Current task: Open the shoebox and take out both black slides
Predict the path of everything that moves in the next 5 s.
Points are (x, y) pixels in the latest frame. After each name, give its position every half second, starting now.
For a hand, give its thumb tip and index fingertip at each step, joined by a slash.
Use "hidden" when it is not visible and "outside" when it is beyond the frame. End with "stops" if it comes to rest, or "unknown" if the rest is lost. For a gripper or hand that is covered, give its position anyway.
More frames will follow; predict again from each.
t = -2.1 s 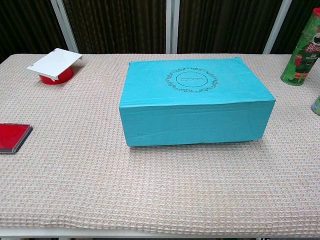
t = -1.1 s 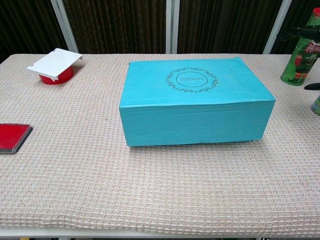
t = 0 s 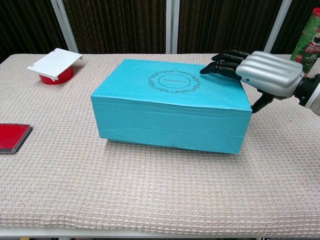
turquoise shoebox: (171, 105) (155, 104) (152, 91) (158, 80) (155, 94) (154, 97) stops
right robot hand: (242, 114)/(201, 73) (225, 103)/(198, 76) (227, 86)/(215, 50) (227, 31)/(231, 35) outside (226, 30)/(228, 13) (203, 97)/(180, 68) (196, 109)/(172, 82) (195, 109)/(168, 77) (196, 115)/(168, 83) (196, 120)/(170, 91)

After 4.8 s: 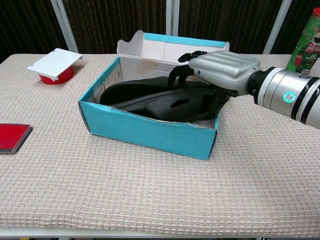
black slide sandal: (161, 107) (162, 109) (149, 86) (193, 23) (274, 42) (278, 83) (276, 90) (274, 94) stops
black slide sandal: (155, 95) (155, 97) (154, 93) (154, 92) (154, 92) (154, 92) (154, 92) (154, 92) (153, 92) (154, 84) (140, 58)
left robot hand: outside outside outside outside outside outside outside (108, 65)/(137, 26) (139, 91)/(163, 59) (136, 93)/(156, 66) (122, 64)/(139, 36)
right robot hand: (198, 118)/(170, 89) (192, 125)/(169, 94) (181, 92)/(163, 67) (222, 41)/(210, 7) (299, 60)/(294, 28) (313, 90)/(299, 59) outside outside outside outside outside

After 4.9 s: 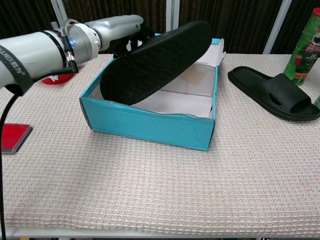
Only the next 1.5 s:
black slide sandal: (155, 63) (77, 38) (44, 61) (54, 83)
left robot hand: (138, 70)/(155, 41) (56, 38)/(75, 12) (25, 62)/(42, 34) (17, 84)/(25, 49)

